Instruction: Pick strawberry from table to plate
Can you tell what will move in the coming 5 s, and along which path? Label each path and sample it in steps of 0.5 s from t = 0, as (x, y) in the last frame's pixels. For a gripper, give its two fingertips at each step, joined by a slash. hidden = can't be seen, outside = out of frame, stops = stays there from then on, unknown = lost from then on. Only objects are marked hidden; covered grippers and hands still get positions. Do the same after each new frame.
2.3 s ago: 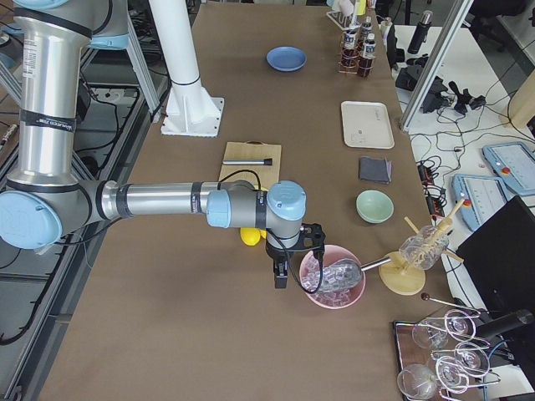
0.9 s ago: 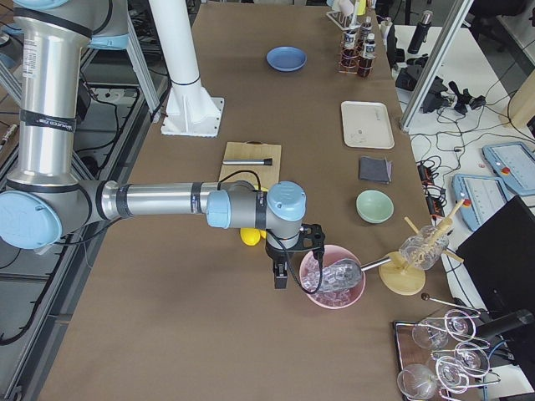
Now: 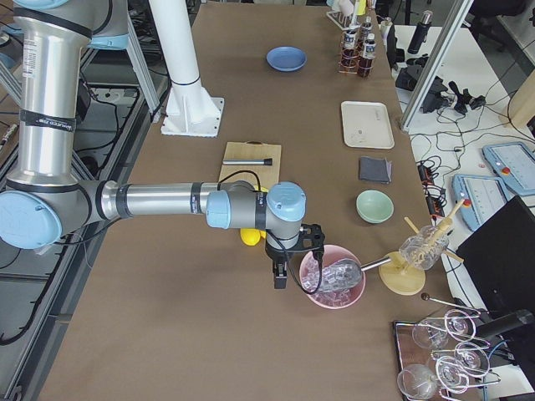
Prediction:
robot's left gripper: outside outside outside outside outside outside/(289, 4) (292, 13)/(289, 17) (294, 36)/(291, 40) (295, 45)/(293, 49) (293, 49)/(290, 52) (291, 52)/(289, 54)
robot's right gripper: (276, 255)/(278, 284) (277, 255)/(278, 284) (277, 255)/(278, 284) (277, 254)/(278, 282) (286, 243)/(290, 271) (290, 232)/(292, 259) (293, 216)/(294, 241) stops

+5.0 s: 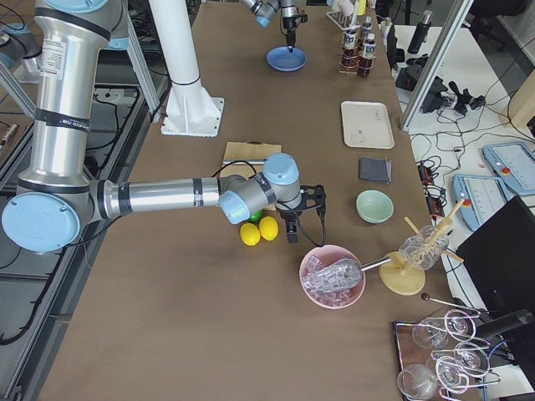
blue plate: (286, 58) (285, 59) (288, 62) (297, 66) (306, 72) (305, 96) (302, 111) (299, 116) stops
robot's left gripper: (291, 52)/(289, 54) (291, 53)/(289, 55) (290, 54)/(290, 54) (295, 54)/(295, 54) (307, 65)/(307, 65) (307, 87)/(307, 87) (300, 103)/(300, 103) (299, 103)/(299, 104) (303, 79)/(302, 85) (309, 44)/(305, 52) (309, 6)/(304, 12)
robot's right gripper: (293, 214)/(295, 239) (294, 215)/(295, 240) (293, 215)/(294, 240) (293, 216)/(294, 240) (293, 216)/(294, 240) (293, 215)/(294, 240) (294, 215)/(295, 240) (296, 207)/(299, 231) (305, 182)/(308, 204) (306, 165)/(307, 185) (303, 166)/(303, 185)

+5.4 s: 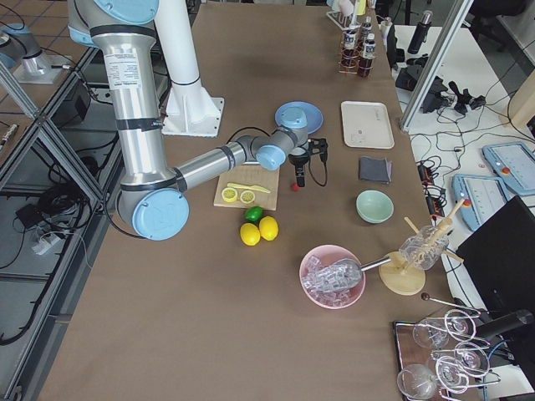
red strawberry: (294, 187) (294, 187) (294, 187) (294, 187) (294, 186) (294, 184) (294, 181) (295, 153) (296, 129) (299, 117) (296, 116)
robot's right gripper: (301, 168)/(302, 186) (297, 178)/(298, 195) (295, 177)/(295, 192) (295, 177)/(295, 191) (294, 178)/(295, 191) (294, 179)/(295, 191) (296, 174)/(296, 180) (300, 152)/(299, 158) (296, 126)/(294, 131) (298, 112)/(296, 117) (296, 115)/(294, 119)

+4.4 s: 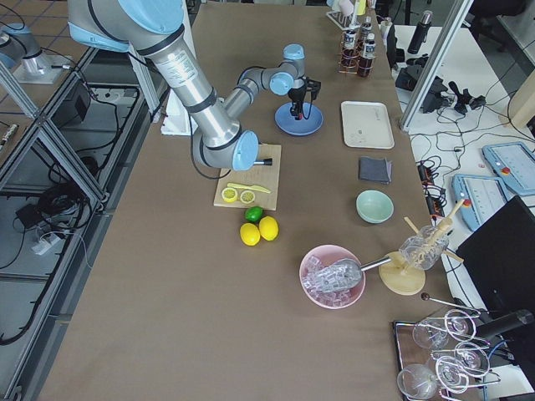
robot's right gripper: (299, 113)/(297, 118) (296, 114)/(294, 119) (296, 115)/(294, 120) (303, 107)/(298, 118) (318, 113)/(315, 126) (324, 149)/(324, 164) (317, 193)/(322, 212) (299, 234)/(305, 259) (284, 255)/(286, 283) stops

